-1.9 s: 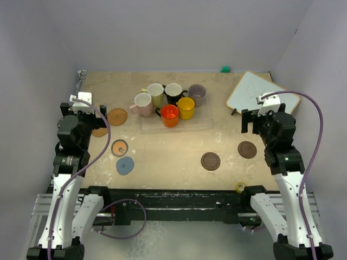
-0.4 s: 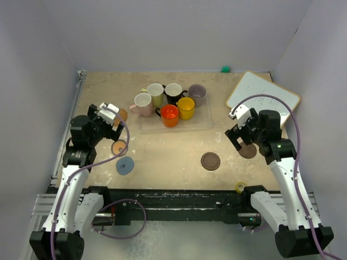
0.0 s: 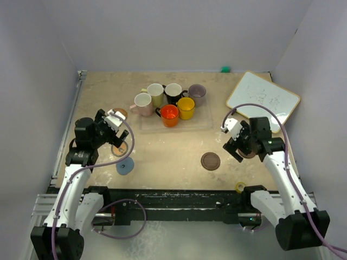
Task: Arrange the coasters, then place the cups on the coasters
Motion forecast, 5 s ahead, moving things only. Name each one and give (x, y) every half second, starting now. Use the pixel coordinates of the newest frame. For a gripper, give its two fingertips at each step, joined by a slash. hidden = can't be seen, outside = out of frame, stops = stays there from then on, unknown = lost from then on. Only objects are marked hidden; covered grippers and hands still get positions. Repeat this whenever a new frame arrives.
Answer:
dark brown wooden coaster: (247, 149) (247, 149) (247, 149) (235, 148) (223, 146) (211, 144) hidden hidden hidden (210, 144) (210, 144)
robot's left gripper: (110, 119)/(126, 132) (113, 121)/(128, 134) (113, 122)/(128, 135) (113, 121)/(128, 135) (113, 121)/(128, 134) (113, 122)/(128, 135) (112, 122)/(127, 135) (113, 131)/(124, 146) (113, 139)/(119, 157) (110, 139)/(114, 155) (114, 143)/(116, 155)
robot's right gripper: (233, 153)/(244, 138) (240, 154)/(251, 142) (246, 157)/(257, 145) (242, 155)/(249, 143) (226, 151)/(228, 139) (216, 152)/(218, 140) (215, 157)/(218, 141) (212, 162)/(213, 146) (214, 166)/(215, 149) (213, 162)/(215, 145) (213, 163)/(217, 146)

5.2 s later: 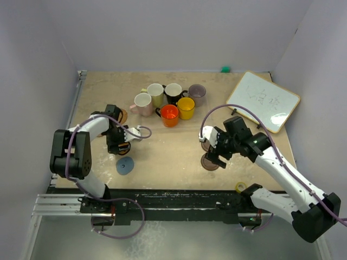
orange coaster with dark rim: (123, 147) (147, 148) (174, 148) (185, 146) stops
robot's left gripper: (118, 142)/(118, 154) (140, 143)/(139, 154) (171, 142)/(170, 152) (179, 140)/(180, 151) (173, 140)/(174, 154) (158, 126)/(160, 137) (154, 124)/(156, 131) (152, 122)/(154, 127) (150, 114)/(154, 124) (112, 111)/(121, 119) (114, 145)/(116, 158)
robot's right gripper: (212, 162)/(217, 144) (215, 156)/(223, 139) (221, 150)/(232, 135) stops

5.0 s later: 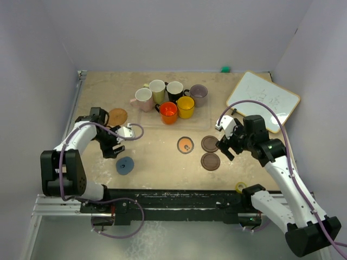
blue coaster: (125, 166) (125, 166) (125, 166) (131, 167) (146, 168) (174, 167) (189, 165) stops
robot's left gripper: (114, 144)/(117, 157) (120, 155)/(117, 169) (124, 157)/(119, 171) (128, 159)/(123, 173) (145, 161)/(141, 174) (173, 160)/(171, 172) (185, 157)/(184, 169) (185, 156)/(182, 168) (195, 151)/(192, 166) (201, 153)/(199, 169) (203, 158)/(200, 173)
robot's right gripper: (222, 150)/(232, 135) (222, 151)/(232, 135) (222, 151)/(232, 136) (222, 151)/(232, 136) (222, 151)/(233, 136) (224, 149)/(235, 135) (225, 148)/(237, 134) (225, 148)/(237, 134) (231, 144)/(246, 133) stops

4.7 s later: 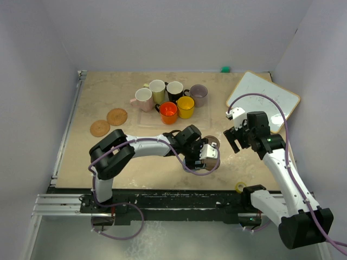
woven tan coaster: (117, 116) (117, 116) (117, 116) (117, 116) (117, 116) hidden hidden (117, 116) (117, 116) (119, 121) (125, 132)
robot's left gripper: (201, 154)/(200, 170) (203, 158)/(201, 173) (199, 158)/(197, 171) (196, 157)/(195, 170) (197, 153)/(195, 169) (175, 127)/(178, 144) (108, 111)/(122, 121) (102, 109)/(114, 114) (107, 110)/(116, 113) (112, 114)/(118, 116) (118, 127)/(123, 129)
robot's right gripper: (232, 144)/(248, 134) (232, 144)/(247, 134) (232, 144)/(247, 134) (231, 144)/(246, 134) (230, 145)/(245, 134) (229, 145)/(243, 134) (227, 145)/(241, 133) stops

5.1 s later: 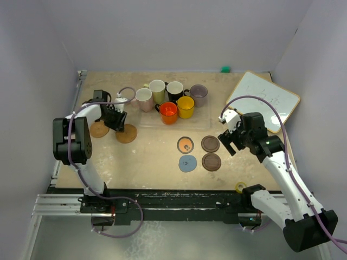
woven tan coaster: (126, 133) (140, 141) (146, 147) (147, 147) (147, 148) (148, 147) (153, 146) (158, 145) stops
robot's left gripper: (119, 128)/(124, 131) (133, 135)/(138, 139) (146, 137)/(150, 141) (148, 131)/(154, 140) (137, 140)/(141, 154) (135, 145)/(138, 158) (142, 143)/(144, 154) (148, 142)/(150, 153) (147, 142)/(150, 154) (130, 129)/(136, 141) (94, 122)/(105, 128)

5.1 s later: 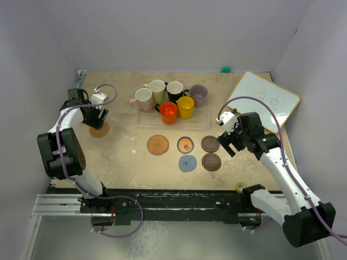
woven tan coaster: (99, 129) (100, 131) (102, 135) (109, 142) (116, 149) (121, 154) (121, 154) (121, 153) (128, 158) (138, 165) (148, 167)
robot's left gripper: (91, 120)/(103, 126) (93, 122)/(103, 126) (98, 130)/(106, 133) (114, 136)/(119, 142) (126, 149)/(130, 156) (129, 151)/(132, 161) (115, 148)/(115, 161) (113, 145)/(110, 158) (120, 150)/(116, 162) (134, 158)/(130, 170) (142, 161)/(140, 173)

